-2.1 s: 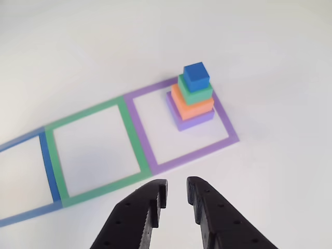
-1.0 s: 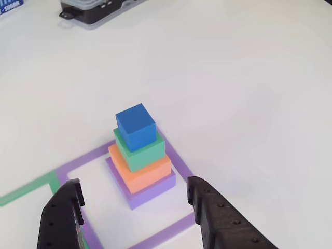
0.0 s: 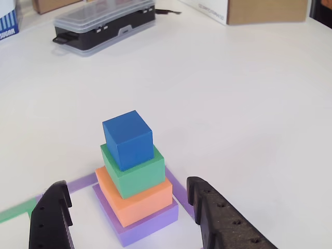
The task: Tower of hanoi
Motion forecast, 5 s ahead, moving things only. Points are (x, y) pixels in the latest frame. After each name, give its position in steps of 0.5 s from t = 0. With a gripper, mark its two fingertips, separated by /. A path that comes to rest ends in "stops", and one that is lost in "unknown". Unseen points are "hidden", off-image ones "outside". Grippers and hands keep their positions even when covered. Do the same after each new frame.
small blue cube: (128, 141) (121, 171) (123, 187) (132, 192) (141, 198) (145, 196) (150, 190) (159, 190) (162, 190) stops
green block: (133, 167) (127, 196) (130, 212) (137, 218) (145, 224) (149, 223) (154, 218) (163, 220) (169, 224) (200, 182) (230, 133)
black two-finger gripper: (64, 183)/(189, 179) (64, 183)/(189, 179) (64, 183)/(189, 179) (64, 183)/(189, 179) (64, 183)/(189, 179) (78, 181)/(189, 179) (102, 179)/(189, 179) (119, 179)/(190, 179) (133, 179)/(191, 179) stops

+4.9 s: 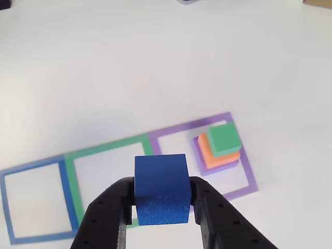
small blue cube: (162, 189) (162, 189) (162, 189) (162, 189) (162, 189) (162, 189) (161, 190) (154, 194) (146, 185) (117, 130) (85, 119)
green block: (224, 140) (253, 108) (299, 94) hidden hidden hidden hidden hidden (331, 136) (263, 86) (200, 63)
black two-finger gripper: (133, 179)/(191, 179) (133, 179)/(191, 179) (133, 179)/(191, 179) (133, 179)/(191, 179) (133, 179)/(191, 179) (133, 179)/(191, 179) (129, 179)/(191, 179) (111, 179)/(190, 179) (136, 180)/(189, 179) (163, 181)/(189, 179) (164, 182)/(189, 179)

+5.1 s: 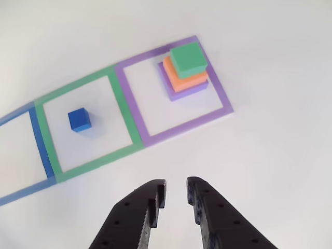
small blue cube: (79, 120) (21, 182) (0, 239) hidden hidden hidden hidden hidden hidden hidden hidden
green block: (189, 60) (127, 81) (115, 127) (120, 156) (120, 162) (118, 187) (129, 196) (141, 204) (150, 201) (154, 200) (154, 200)
black two-finger gripper: (164, 182)/(189, 179) (109, 181)/(189, 179) (34, 189)/(189, 179) (25, 190)/(189, 179) (25, 190)/(189, 179) (25, 190)/(189, 179) (40, 187)/(189, 179) (54, 184)/(189, 179) (95, 180)/(190, 179) (112, 179)/(191, 179) (112, 179)/(191, 179)

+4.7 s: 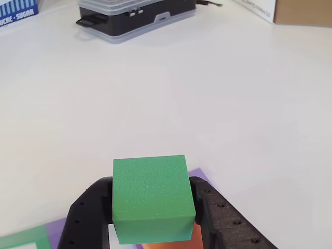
small blue cube: hidden hidden (110, 135) (155, 125) (192, 125) (227, 149) (277, 187) (319, 217) hidden hidden hidden
green block: (154, 200) (154, 199) (154, 199) (154, 199) (154, 199) (154, 199) (154, 199) (154, 199) (154, 199) (153, 196) (140, 190)
black two-finger gripper: (112, 179)/(191, 179) (112, 179)/(191, 179) (112, 179)/(191, 179) (112, 179)/(191, 179) (112, 179)/(191, 179) (112, 179)/(191, 179) (112, 179)/(191, 179) (112, 179)/(191, 179) (112, 179)/(191, 179) (99, 180)/(191, 179) (117, 180)/(190, 179)

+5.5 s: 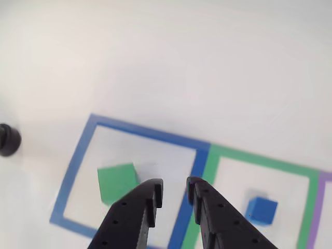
small blue cube: (261, 211) (192, 107) (154, 111) (120, 128) (109, 184) (119, 190) (138, 196) (147, 194) (156, 192) (163, 190) (163, 190)
green block: (119, 185) (91, 107) (41, 126) (2, 142) hidden hidden hidden hidden hidden hidden hidden
black two-finger gripper: (161, 181)/(189, 179) (165, 182)/(189, 179) (114, 182)/(189, 179) (71, 182)/(189, 179) (61, 183)/(189, 179) (56, 184)/(189, 179) (56, 184)/(189, 179) (83, 182)/(190, 179) (110, 181)/(191, 179) (132, 179)/(192, 179) (132, 179)/(192, 179)

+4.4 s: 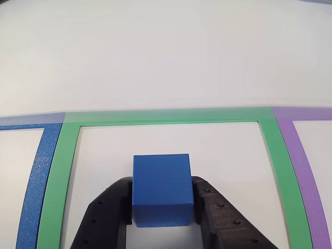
small blue cube: (163, 190) (163, 190) (163, 190) (163, 190) (163, 190) (163, 190) (163, 190) (163, 190) (161, 203) (157, 224) (154, 241)
green block: hidden hidden (47, 155) (85, 144) (131, 130) (145, 163) (150, 200) (158, 213) (160, 224) (158, 238) (157, 248)
black two-finger gripper: (132, 179)/(192, 179) (132, 179)/(192, 179) (132, 179)/(192, 179) (132, 179)/(192, 179) (132, 179)/(192, 179) (132, 179)/(192, 179) (132, 179)/(192, 179) (132, 179)/(192, 179) (122, 179)/(191, 179) (106, 179)/(190, 179) (93, 179)/(189, 179)

